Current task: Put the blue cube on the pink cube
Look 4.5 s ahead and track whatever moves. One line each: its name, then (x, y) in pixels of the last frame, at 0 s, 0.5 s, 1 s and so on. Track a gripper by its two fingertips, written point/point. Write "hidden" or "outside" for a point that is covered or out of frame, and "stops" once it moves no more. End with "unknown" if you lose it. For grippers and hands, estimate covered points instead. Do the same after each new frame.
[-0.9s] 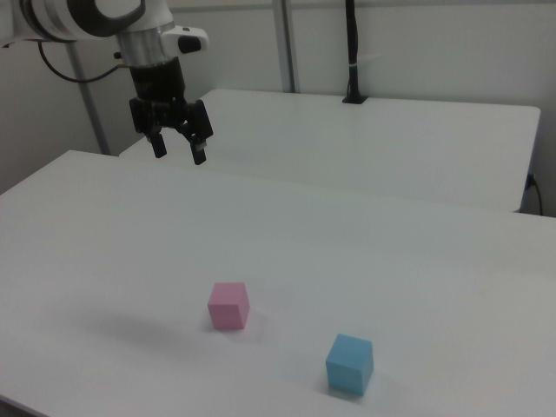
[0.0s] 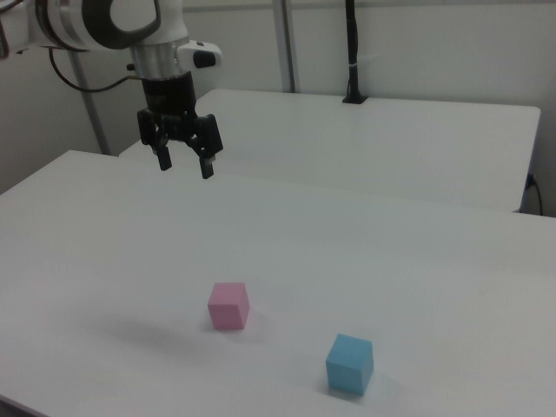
blue cube: (350, 364) (350, 364) (350, 364) (351, 364) (354, 365) (316, 309) (269, 258) (237, 265) (222, 277) (222, 286)
gripper: (208, 177)/(170, 170) (276, 221)/(233, 212) (331, 300)/(284, 291) (371, 366)/(320, 357) (384, 378)/(336, 372) (358, 347)/(327, 343) (269, 251)/(242, 247) (230, 262)/(204, 261) (237, 286)/(210, 287) (247, 281)/(205, 282)

